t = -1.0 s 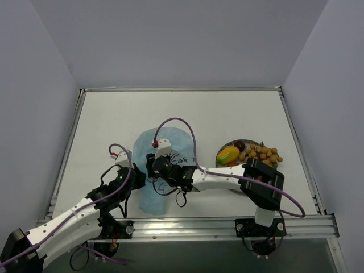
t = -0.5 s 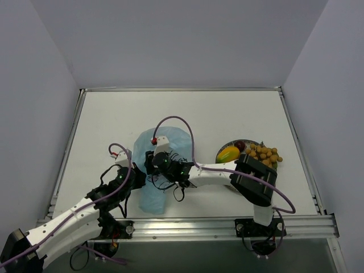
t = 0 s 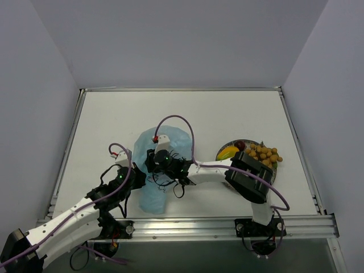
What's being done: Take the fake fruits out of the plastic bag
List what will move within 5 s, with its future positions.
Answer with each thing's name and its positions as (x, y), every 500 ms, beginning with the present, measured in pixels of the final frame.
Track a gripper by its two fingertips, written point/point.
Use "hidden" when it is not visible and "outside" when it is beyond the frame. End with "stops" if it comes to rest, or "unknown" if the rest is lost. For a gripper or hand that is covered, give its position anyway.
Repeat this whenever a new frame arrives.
light blue plastic bag: (160, 165) (160, 164) (160, 164) (165, 158) (166, 149) (159, 136) (150, 125) (145, 131) (143, 135) stops
green netted melon: hidden hidden hidden (157, 155) (157, 152) (157, 154) (159, 157) (230, 156) (245, 171) (243, 173) hidden
robot's left gripper: (146, 174)/(146, 174) (146, 174)/(146, 174) (146, 174)/(146, 174) (146, 163)/(146, 163) (145, 149)/(145, 149) (137, 137)/(137, 137) (128, 128)/(128, 128) (125, 137)/(130, 133) (123, 141)/(137, 131) (124, 141)/(138, 132) (127, 142)/(140, 135)
robot's right gripper: (145, 162)/(151, 161) (144, 165)/(149, 164) (147, 164)/(147, 164) (150, 157)/(150, 157) (156, 159)/(156, 159) (155, 174)/(155, 174) (166, 165)/(166, 165) (225, 161)/(225, 161) (240, 174)/(240, 174) (233, 178)/(233, 178) (226, 179)/(238, 183)

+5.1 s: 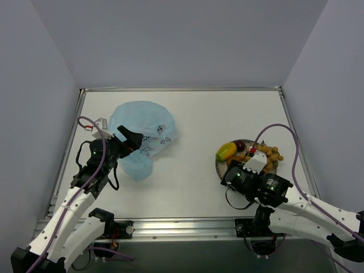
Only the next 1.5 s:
dark red plum: (240, 146) hidden hidden (259, 181)
robot's left gripper: (127, 142)/(141, 135) (125, 138)/(138, 132) (119, 137)/(134, 132) (89, 139)/(111, 137)
robot's right gripper: (224, 178)/(239, 184) (218, 167)/(238, 174) (221, 144)/(242, 149) (233, 125)/(256, 127)

